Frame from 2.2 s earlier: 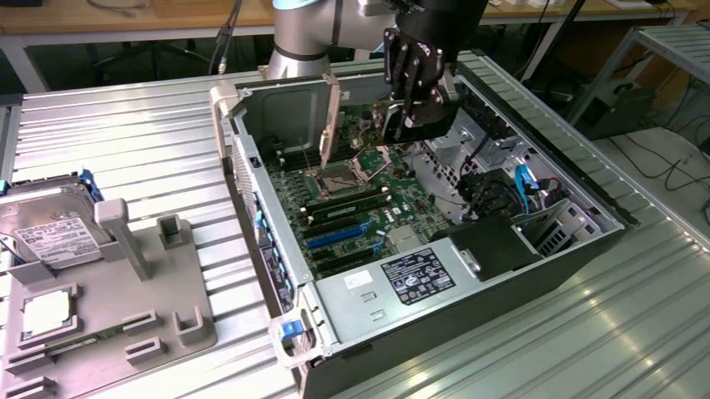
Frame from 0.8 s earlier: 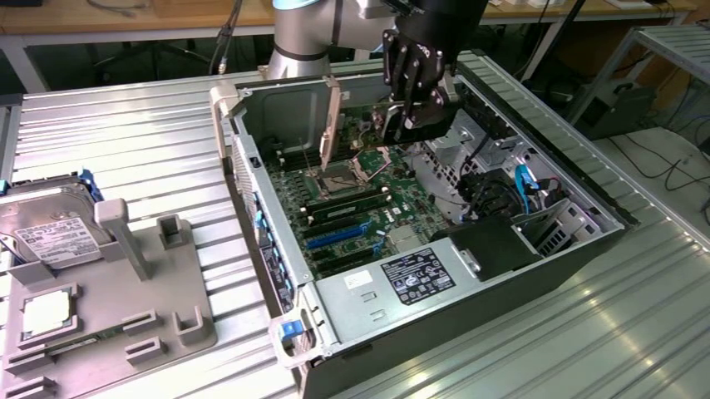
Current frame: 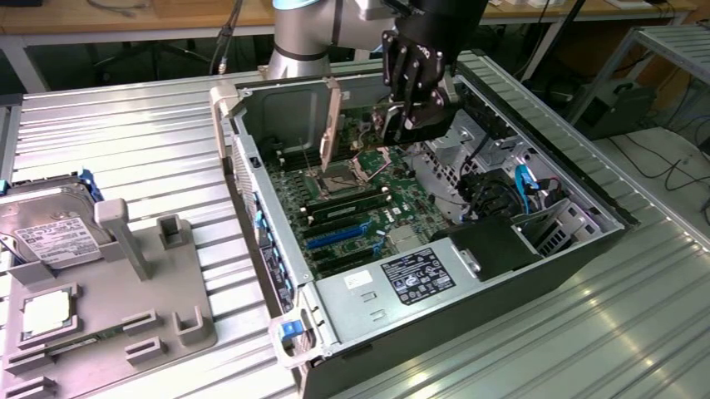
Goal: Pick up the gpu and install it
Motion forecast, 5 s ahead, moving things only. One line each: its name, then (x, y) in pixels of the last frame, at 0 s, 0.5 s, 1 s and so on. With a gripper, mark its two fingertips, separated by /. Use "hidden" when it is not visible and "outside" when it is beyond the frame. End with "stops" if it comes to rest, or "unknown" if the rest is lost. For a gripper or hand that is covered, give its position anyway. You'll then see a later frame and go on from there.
graphics card with metal bracket: (392, 124) (391, 126) (390, 128) (389, 129) (389, 131) (388, 133) (387, 135) (387, 138) (386, 140) stops
gripper: (396, 127)/(402, 137) (395, 127)/(402, 138) (395, 128)/(402, 139) (394, 133)/(401, 143) (394, 135)/(400, 146) (393, 137)/(399, 147) (393, 139)/(398, 150) (392, 141)/(398, 152) (392, 144)/(397, 154) stops

